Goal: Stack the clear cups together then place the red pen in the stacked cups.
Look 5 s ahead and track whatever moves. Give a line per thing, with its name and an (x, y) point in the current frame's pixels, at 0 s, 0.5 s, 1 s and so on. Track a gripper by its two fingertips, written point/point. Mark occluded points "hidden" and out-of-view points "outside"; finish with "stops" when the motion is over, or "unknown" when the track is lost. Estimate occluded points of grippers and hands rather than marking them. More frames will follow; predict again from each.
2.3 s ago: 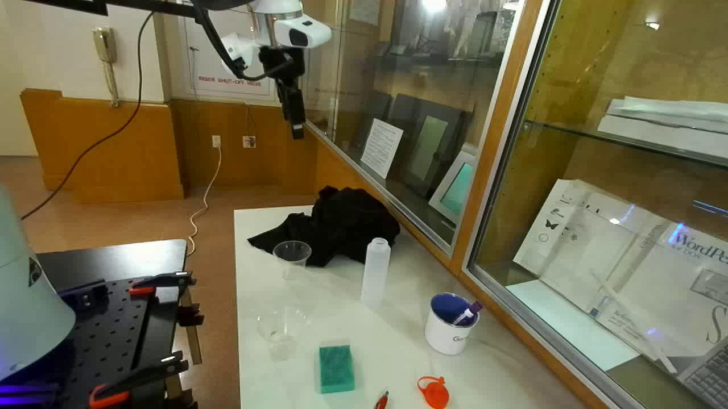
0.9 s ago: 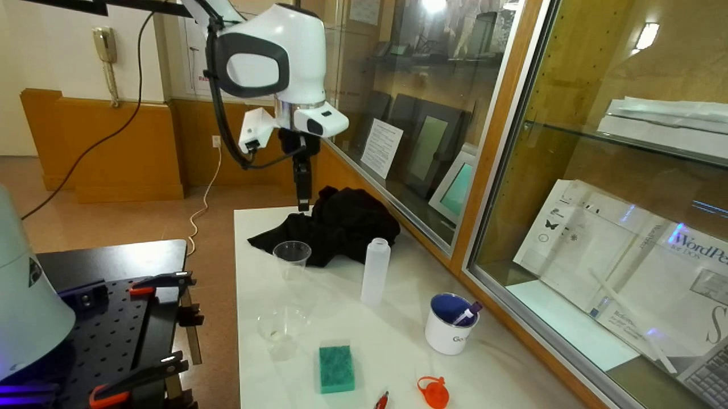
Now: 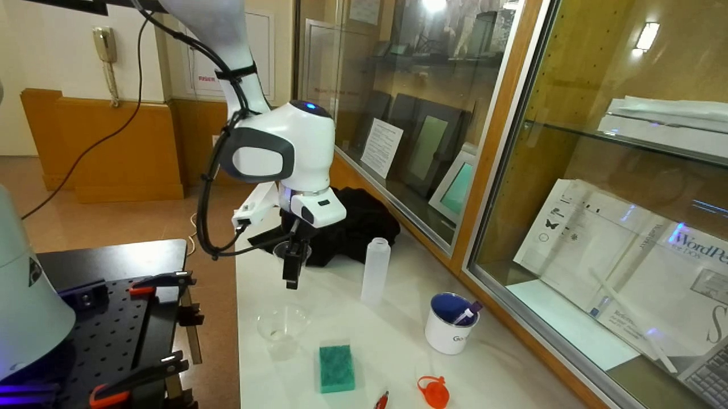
clear plastic cup: (281, 333) (281, 333) (281, 333) (287, 331) (296, 314) (304, 269) (301, 228) (294, 221) (294, 228) (295, 236) (293, 243)
gripper: (295, 286)/(302, 258) (283, 312)/(298, 283) (287, 323)/(302, 297) (298, 318)/(303, 309) (306, 306)/(306, 305) (310, 261)/(310, 260) (294, 206)/(294, 205) (295, 210)/(294, 210) (287, 217)/(286, 217) (291, 225)/(290, 225) (290, 230)/(283, 226)

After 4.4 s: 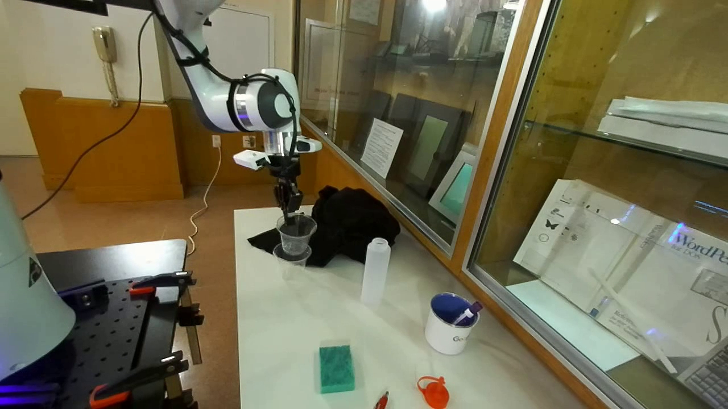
clear plastic cup: (296, 234) (294, 242) (292, 250) (290, 257) (290, 257) (290, 257) (290, 257) hidden hidden hidden hidden
gripper: (291, 224)/(290, 223) (289, 229)/(285, 227) (293, 226)/(280, 219) (298, 220)/(287, 212) (307, 257)/(299, 241) (318, 289)/(306, 267) (321, 307)/(308, 282) (383, 368)/(343, 344) (400, 389)/(356, 360) (388, 387)/(346, 357) (388, 406)/(345, 373)

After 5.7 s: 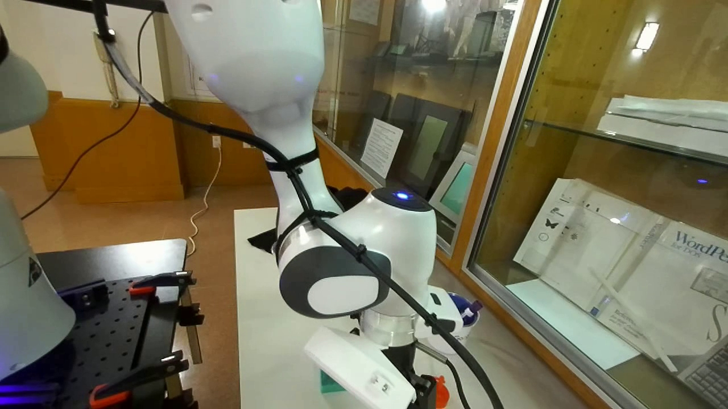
red pen: hidden hidden hidden hidden hidden hidden (361, 360) (341, 285) (331, 244) (326, 237) hidden
gripper: outside/(361, 390) outside/(366, 398) outside/(368, 401) outside outside outside (378, 347)/(371, 344) (349, 268)/(342, 267) (336, 227)/(330, 228) (332, 220)/(327, 220) (320, 222)/(315, 223)

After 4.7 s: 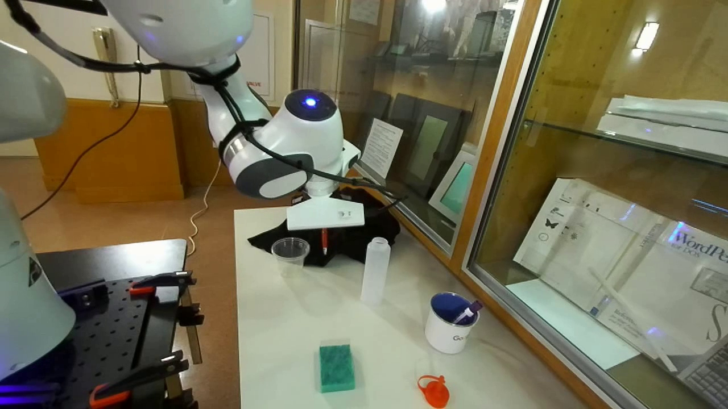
red pen: (324, 234) hidden hidden hidden hidden hidden hidden hidden hidden (279, 252) (281, 257)
gripper: (328, 220)/(323, 220) (314, 224)/(308, 225) (303, 221)/(297, 222) (296, 213)/(290, 214) (299, 211)/(294, 212) (304, 219)/(299, 220) (301, 229)/(296, 230) (300, 237)/(292, 238) (305, 235)/(279, 238) (308, 236)/(276, 241) (317, 240)/(285, 246)

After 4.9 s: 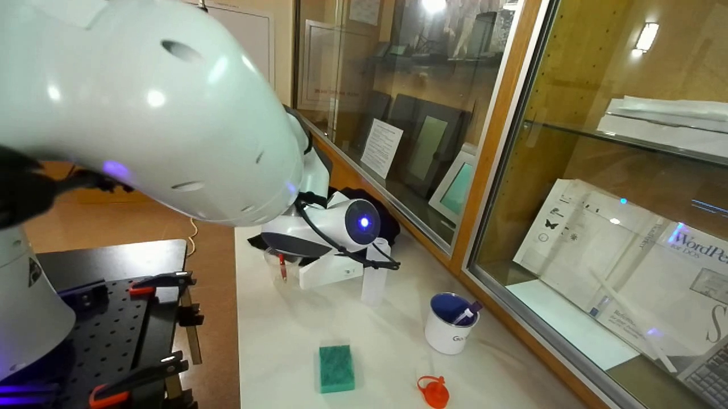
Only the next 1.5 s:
gripper: (316, 239)/(284, 245) (313, 232)/(280, 238) (316, 206)/(281, 205) (324, 206)/(288, 195)

